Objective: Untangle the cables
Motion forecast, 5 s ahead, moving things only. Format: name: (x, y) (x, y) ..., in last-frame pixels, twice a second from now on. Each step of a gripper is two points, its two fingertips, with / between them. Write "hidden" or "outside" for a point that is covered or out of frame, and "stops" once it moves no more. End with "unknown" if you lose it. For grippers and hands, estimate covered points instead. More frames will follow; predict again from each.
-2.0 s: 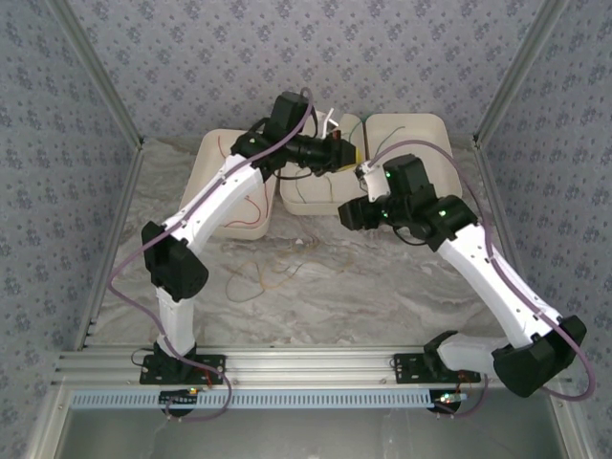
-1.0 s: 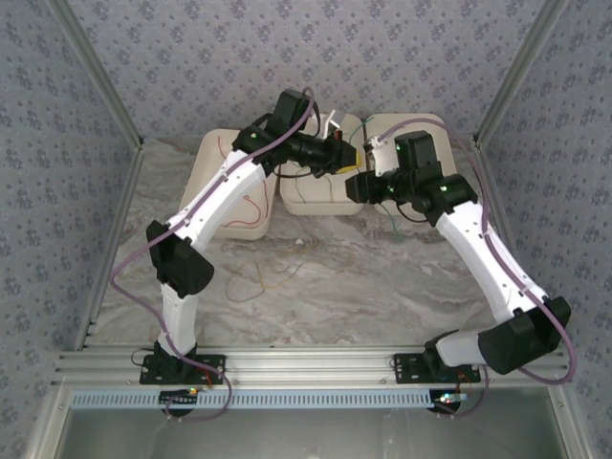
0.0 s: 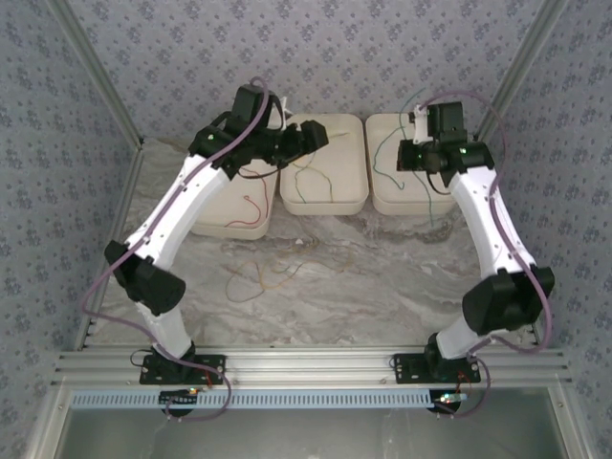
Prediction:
green cable: (416, 158) (421, 166) (425, 173) stops
robot's left gripper: (305, 154)/(326, 142) (265, 209)/(287, 200) (245, 242)/(265, 237) (239, 274)/(253, 268) (218, 315)/(236, 304) (225, 310)/(240, 297) (226, 304)/(240, 291) (228, 295)/(242, 283) (257, 261)/(275, 258) (263, 266)/(281, 269) (274, 267)/(275, 267)
robot's right gripper: (404, 155)/(404, 155) (430, 143)/(431, 143) (413, 164)/(422, 166) (386, 143)/(401, 145) (299, 241)/(314, 231) (298, 251)/(310, 241) (296, 256)/(306, 247) (302, 255)/(303, 254) (313, 232)/(314, 231) (317, 234)/(317, 234) (330, 222)/(331, 222)

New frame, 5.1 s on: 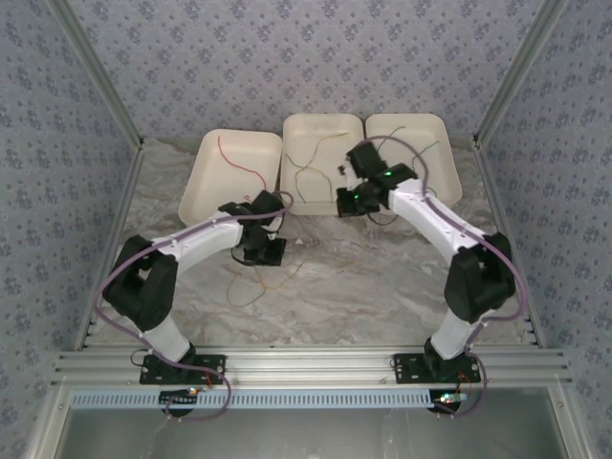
long yellow cable: (290, 269) (358, 220) (402, 182) (413, 173) (385, 176) (360, 157) (349, 162) (338, 167) (333, 174) (329, 178) (327, 179)
robot's left gripper: (276, 263)/(276, 263) (284, 235)/(285, 235) (259, 271)/(260, 271) (218, 287)/(219, 287) (263, 232)/(263, 232) (313, 155)/(313, 155) (304, 100)/(305, 100) (316, 162)/(317, 162) (314, 179)/(314, 179) (312, 183)/(312, 182) (310, 165)/(313, 162)
robot's right gripper: (342, 210)/(342, 210) (433, 121)/(434, 121) (529, 13)/(529, 13) (590, 3)/(590, 3) (468, 2)/(468, 2) outside outside (348, 45)/(349, 45) (328, 111)/(329, 111) (325, 129)/(335, 138) (339, 102)/(353, 111)

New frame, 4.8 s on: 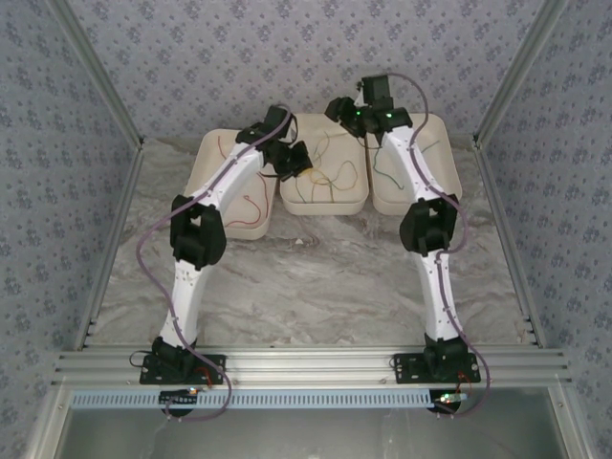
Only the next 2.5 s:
robot's left gripper: (309, 170)/(309, 170) (299, 172)/(319, 159) (225, 181)/(249, 159) (155, 249)/(185, 225) (152, 255)/(187, 243) (159, 232)/(192, 224)
robot's right gripper: (329, 112)/(341, 122) (361, 113)/(377, 122) (419, 180)/(454, 197) (452, 250)/(484, 273) (436, 251)/(469, 265) (421, 222)/(454, 230)

